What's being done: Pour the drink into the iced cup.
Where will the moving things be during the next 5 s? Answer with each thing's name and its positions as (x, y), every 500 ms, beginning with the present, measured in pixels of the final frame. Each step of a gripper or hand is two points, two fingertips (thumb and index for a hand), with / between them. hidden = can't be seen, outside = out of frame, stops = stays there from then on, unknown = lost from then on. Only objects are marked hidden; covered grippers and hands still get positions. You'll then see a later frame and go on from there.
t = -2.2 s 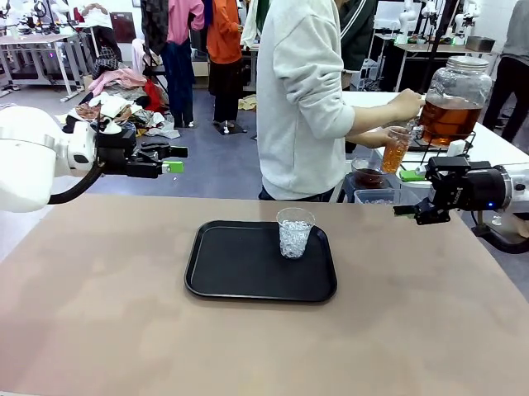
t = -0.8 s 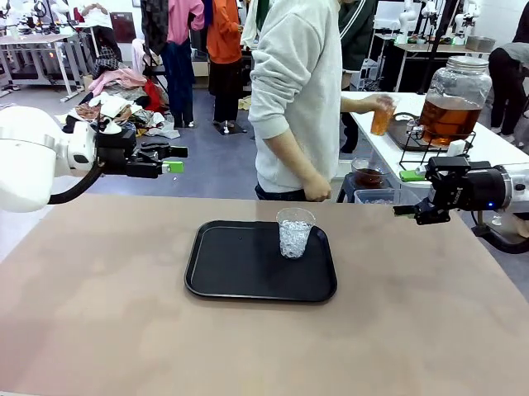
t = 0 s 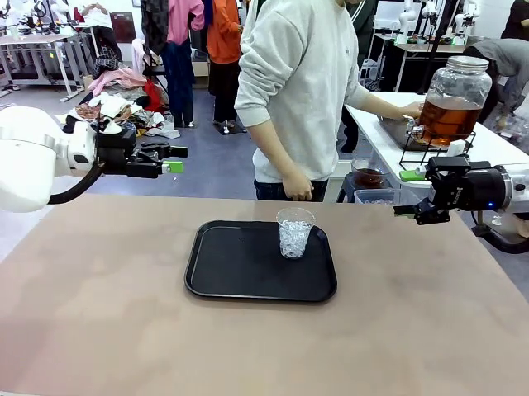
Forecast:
hand on the left: (312, 188)/(309, 198) (308, 186)/(303, 196) (290, 196)/(281, 200) (266, 198)/(260, 202) (252, 197)/(244, 201) (242, 197)/(234, 200) (240, 197)/(233, 200) (237, 197)/(230, 200) (226, 197)/(219, 201) (218, 197)/(210, 201) (218, 197)/(211, 201)
hand on the right: (421, 115)/(431, 109) (418, 117)/(429, 109) (358, 155)/(364, 158) (357, 184)/(361, 189) (344, 191)/(348, 197) (332, 189)/(334, 198) (325, 175)/(319, 190) (315, 165)/(305, 187) (302, 173)/(300, 203) (298, 174)/(297, 203) (297, 175)/(296, 204)

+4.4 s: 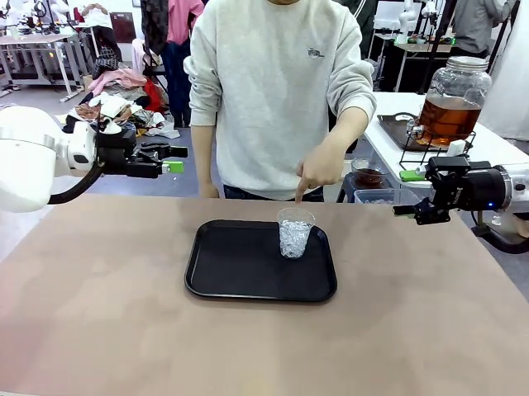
hand on the left: (217, 197)/(210, 201) (218, 197)/(211, 201) (219, 197)/(212, 201) (229, 196)/(222, 200) (233, 196)/(226, 200) (236, 196)/(228, 200) (236, 196)/(229, 200) (236, 196)/(229, 200) (234, 196)/(226, 200) stops
robot's right gripper: (394, 211)/(400, 178) (394, 211)/(400, 178) (394, 211)/(400, 178) (396, 196)/(405, 171) (398, 180)/(407, 180) (398, 180)/(401, 187) (397, 180)/(401, 188) (373, 194)/(378, 216) (352, 201)/(354, 226) (352, 201)/(354, 225) (347, 205)/(349, 229)

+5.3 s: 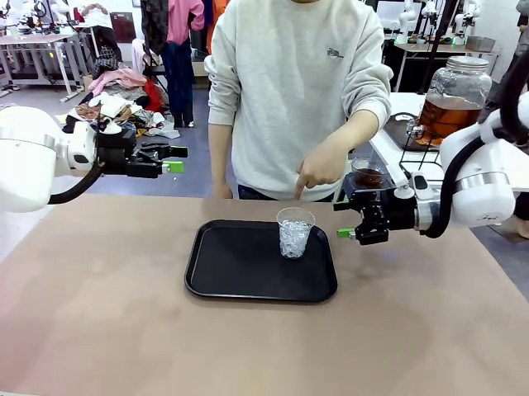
clear plastic cup with ice: (294, 233) (294, 233) (294, 233) (294, 233) (294, 233) (293, 233) (291, 233) (288, 233) (286, 234) stops
hand on the right: (298, 171)/(297, 199) (322, 186)/(324, 200) (335, 195)/(340, 201) (333, 196)/(337, 202) (331, 197)/(335, 203) (329, 197)/(333, 203) (329, 197)/(333, 203) (330, 197)/(334, 202) stops
robot's right gripper: (335, 208)/(338, 232) (326, 215)/(329, 239) (317, 219)/(321, 242) (311, 222)/(316, 244) (305, 223)/(311, 245) (301, 225)/(307, 247) (294, 226)/(300, 248) (288, 227)/(295, 248) (282, 227)/(289, 247) (280, 227)/(285, 244) (278, 228)/(282, 242)

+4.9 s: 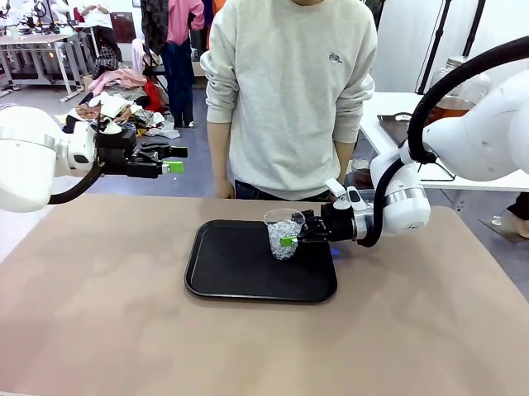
clear plastic cup with ice: (283, 234) (286, 227) (298, 201) (309, 177) (309, 178) (310, 178) (309, 176) (309, 176) (309, 176) (309, 176) (305, 171)
hand on the left: (233, 194)/(226, 199) (232, 194)/(226, 199) (234, 194)/(227, 199) (235, 195)/(228, 200) (233, 195)/(226, 200) (229, 196)/(221, 200) (222, 196)/(215, 200) (213, 196)/(206, 201) (210, 198)/(203, 202) (213, 198)/(206, 202) (217, 197)/(210, 202)
hand on the right: (331, 193)/(336, 200) (332, 192)/(337, 198) (338, 176)/(342, 184) (335, 151)/(340, 159) (300, 116)/(316, 122) (291, 135)/(326, 137) (286, 159)/(328, 164) (288, 160)/(328, 166) (288, 161)/(328, 166) (288, 161)/(327, 166) (286, 155)/(323, 160)
robot's right gripper: (278, 228)/(282, 241) (278, 224)/(283, 237) (295, 189)/(300, 202) (300, 171)/(305, 182) (301, 171)/(306, 182) (303, 173)/(307, 183) (302, 171)/(307, 181) (302, 171)/(306, 181) (301, 171)/(306, 181) (301, 171)/(306, 181) (306, 168)/(313, 182)

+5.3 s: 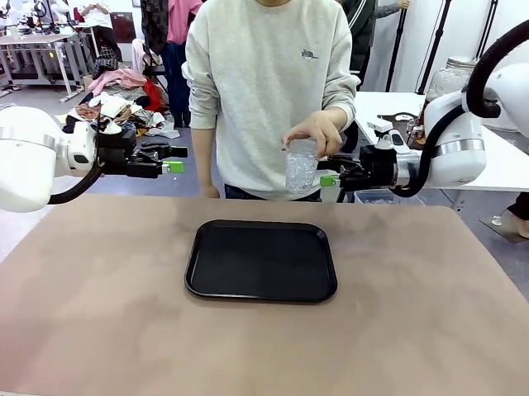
clear plastic cup with ice: (302, 166) (301, 160) (307, 152) (312, 144) (332, 134) (359, 142) (374, 147) (394, 153) (400, 155) stops
hand on the left: (219, 197)/(212, 201) (220, 196)/(213, 201) (222, 196)/(215, 201) (226, 196)/(219, 201) (252, 192)/(249, 200) (364, 134)/(371, 140) (384, 127)/(392, 141) (412, 114)/(418, 119) (422, 106)/(427, 111) (427, 103)/(432, 108) (430, 103)/(435, 109)
hand on the right: (283, 148)/(319, 154) (282, 142)/(317, 149) (289, 133)/(322, 142) (297, 125)/(328, 133) (320, 116)/(349, 125) (348, 125)/(374, 128) (366, 139)/(383, 137) (389, 145)/(406, 141) (395, 148)/(412, 142) stops
robot's right gripper: (314, 166)/(321, 180) (339, 166)/(347, 178) (349, 168)/(356, 181) stops

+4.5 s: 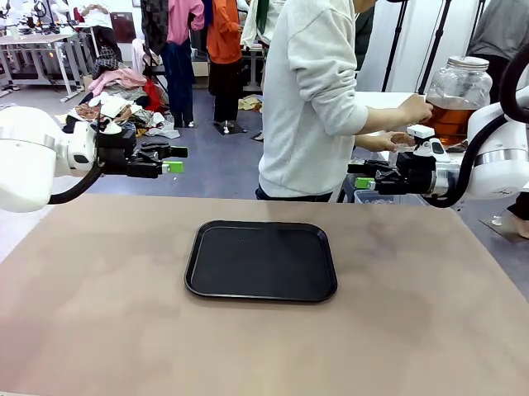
clear plastic cup with ice: (400, 155) (400, 155) (400, 155) (399, 154) (399, 154) (399, 153) (398, 153) (379, 149) (375, 118) (401, 116) (409, 121)
hand on the left: (427, 103)/(432, 108) (430, 103)/(435, 109) (430, 103)/(435, 109) (430, 103)/(435, 109) (428, 103)/(433, 109) (426, 103)/(431, 108) (417, 107)/(422, 111) (403, 111)/(408, 116) (369, 156)/(374, 163) (365, 160)/(367, 169) (359, 163)/(356, 178)
hand on the right: (396, 148)/(413, 143) (397, 148)/(413, 143) (396, 147)/(413, 142) (396, 147)/(412, 142) (396, 146)/(412, 141) (395, 146)/(412, 141) (393, 146)/(411, 141) (373, 142)/(391, 137) (376, 111)/(385, 105) (398, 107)/(409, 105) (406, 113)/(418, 111)

